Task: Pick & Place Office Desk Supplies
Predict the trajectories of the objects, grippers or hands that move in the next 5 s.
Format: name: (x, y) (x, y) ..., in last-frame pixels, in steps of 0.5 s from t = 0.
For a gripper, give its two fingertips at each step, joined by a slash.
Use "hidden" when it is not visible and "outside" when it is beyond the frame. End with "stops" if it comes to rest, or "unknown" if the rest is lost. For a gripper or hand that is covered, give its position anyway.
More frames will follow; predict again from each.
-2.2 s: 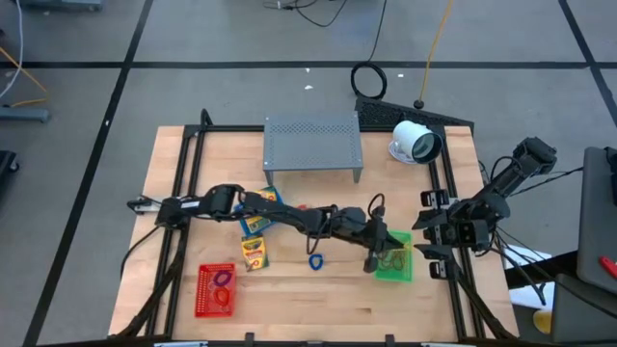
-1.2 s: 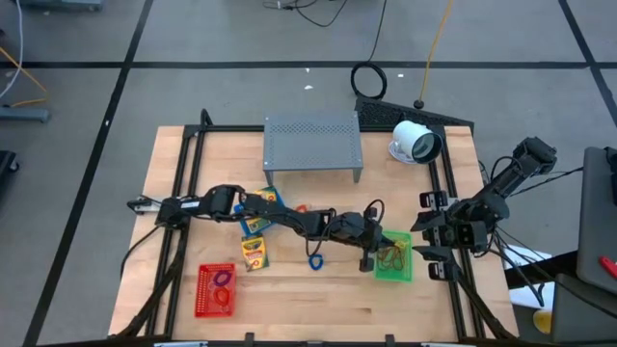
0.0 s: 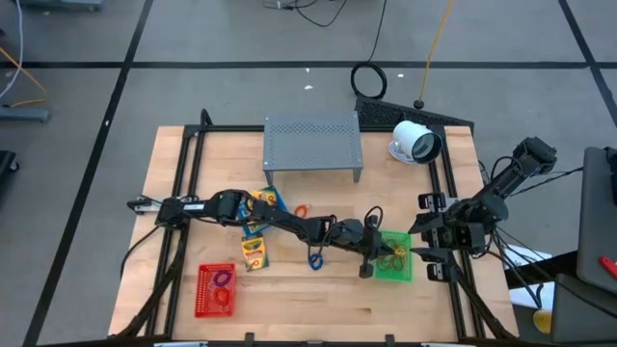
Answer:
robot's left gripper: (395, 253)/(395, 253) (395, 250)/(394, 256) (397, 254)/(396, 262) (386, 258)/(384, 266) (355, 267)/(351, 276) (325, 253)/(321, 262) (284, 242)/(281, 250) (269, 241)/(265, 250) (258, 210)/(257, 218) (258, 195)/(258, 203) (258, 190)/(258, 198)
robot's right gripper: (417, 245)/(415, 231) (415, 247)/(412, 233) (405, 256)/(402, 242) (387, 273)/(383, 260) (391, 279)/(387, 266) (391, 279)/(387, 265) (384, 274)/(380, 260) (346, 259)/(344, 247) (317, 237)/(317, 226) (319, 238)/(318, 229) (312, 240)/(310, 234)

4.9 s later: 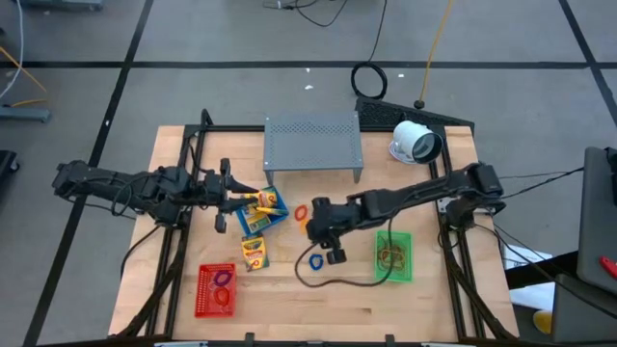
blue hair tie: (315, 261) hidden hidden hidden hidden hidden hidden (285, 256) (248, 271) (220, 279) (212, 280)
robot's left gripper: (259, 191)/(259, 199) (247, 189)/(247, 197) (247, 200)/(246, 208) (247, 203)/(245, 211) (247, 203)/(245, 211) (247, 204)/(245, 212) (242, 211)/(240, 219) (221, 214)/(218, 223) (208, 215)/(204, 223) stops
robot's right gripper: (311, 242)/(310, 235) (314, 261)/(309, 252) (315, 262)/(311, 253) (317, 257)/(314, 248) (318, 258)/(315, 250) (317, 258)/(315, 251) (312, 252)/(312, 252) (282, 252)/(282, 252) (246, 266)/(246, 266) (220, 272)/(220, 272) (211, 272)/(211, 272)

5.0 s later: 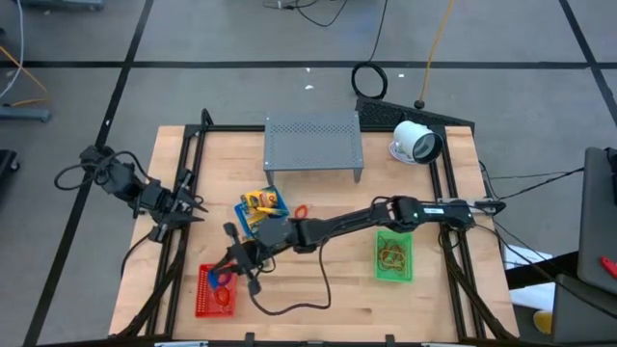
blue hair tie: (212, 280) (215, 277) (218, 270) (219, 269) (218, 270) (223, 273) (225, 279) stops
robot's right gripper: (211, 272)/(211, 272) (214, 270)/(214, 270) (217, 262)/(217, 262) (218, 261)/(218, 261) (218, 263)/(218, 263) (222, 267)/(222, 267) (224, 273)/(224, 273) (225, 274)/(224, 272) (225, 277)/(224, 270) stops

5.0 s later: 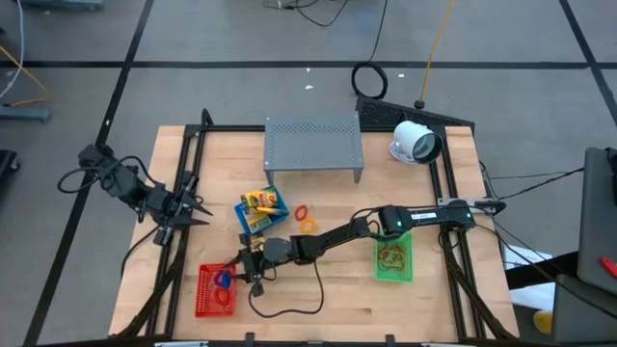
robot's right gripper: (226, 276)/(224, 267) (226, 276)/(224, 267) (225, 276)/(223, 267) (232, 262)/(230, 253) (250, 236)/(251, 227) (292, 219)/(295, 209) (314, 221)/(314, 211) (314, 224)/(313, 216) (319, 241)/(316, 234) (302, 232)/(300, 224) (302, 231)/(301, 224)

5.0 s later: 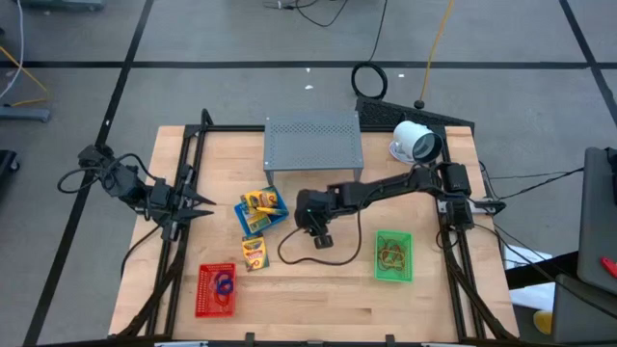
yellow-orange hair tie: hidden hidden hidden (308, 227) (304, 239) (297, 249) (287, 246) (281, 244) (279, 227) (280, 224) (280, 222)
robot's left gripper: (217, 206)/(215, 214) (217, 206)/(215, 214) (217, 206)/(215, 214) (217, 206)/(215, 214) (221, 209)/(219, 218) (228, 214)/(226, 222) (243, 222)/(241, 231) (271, 217)/(270, 224) (271, 236)/(269, 243) (276, 225)/(275, 233) (279, 215)/(279, 223)
robot's right gripper: (302, 231)/(301, 224) (306, 234)/(305, 226) (306, 233)/(305, 226) (310, 234)/(309, 227) (307, 239)/(307, 239) (298, 253)/(298, 253) (290, 243)/(290, 243) (288, 239)/(288, 239) (285, 224)/(285, 224) stops

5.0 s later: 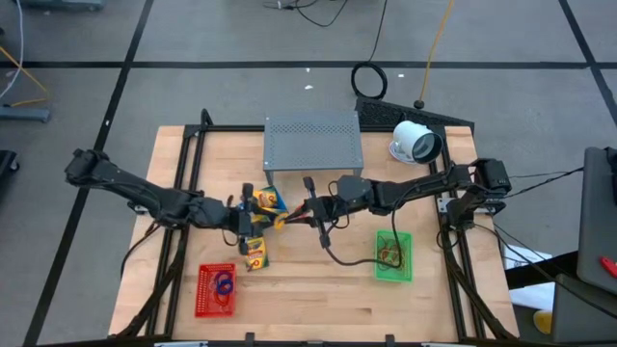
robot's left gripper: (279, 215)/(279, 223) (283, 216)/(282, 224) (283, 219)/(282, 227) (277, 225)/(275, 233) (277, 219)/(276, 227) (275, 218)/(274, 226) (274, 198)/(276, 216) (274, 200)/(278, 220) (283, 205)/(285, 221) (282, 208)/(283, 211) (281, 204)/(281, 206)
robot's right gripper: (284, 220)/(284, 220) (284, 220)/(284, 220) (284, 220)/(284, 220) (284, 220)/(284, 220) (283, 219)/(283, 219) (283, 219)/(283, 219) (283, 217)/(283, 217) (282, 207)/(282, 207) stops

